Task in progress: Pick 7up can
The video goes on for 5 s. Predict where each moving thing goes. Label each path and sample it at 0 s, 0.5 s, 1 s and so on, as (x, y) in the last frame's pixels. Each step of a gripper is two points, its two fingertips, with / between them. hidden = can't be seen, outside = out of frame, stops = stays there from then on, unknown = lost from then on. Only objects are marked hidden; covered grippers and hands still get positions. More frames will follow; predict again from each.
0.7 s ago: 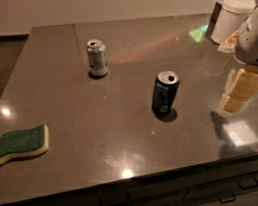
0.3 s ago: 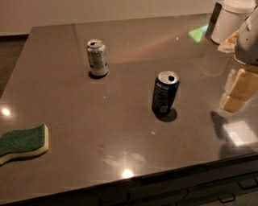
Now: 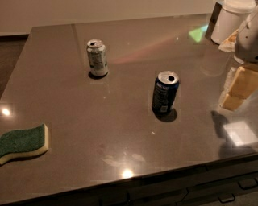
robot gripper: (222, 110)/(221, 48) (207, 92)/(216, 41) (186, 76)/(207, 33) (163, 67)/(188, 28) (144, 64)/(172, 28) (130, 62)/(157, 30) (118, 61)/(146, 31) (107, 61)/(135, 31) (98, 61)/(126, 32) (89, 61)/(117, 33) (87, 59)/(109, 37)

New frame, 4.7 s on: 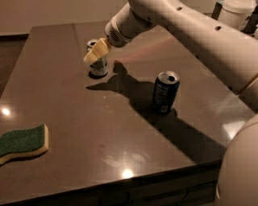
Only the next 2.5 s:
silver-green 7up can: (98, 58) (97, 58) (97, 57) (97, 55) (97, 47) (99, 35)
robot gripper: (87, 60)/(114, 34) (87, 59)/(107, 38) (87, 57)/(100, 42) (88, 53)/(95, 43) (88, 45)/(96, 35) (90, 32)/(97, 22)

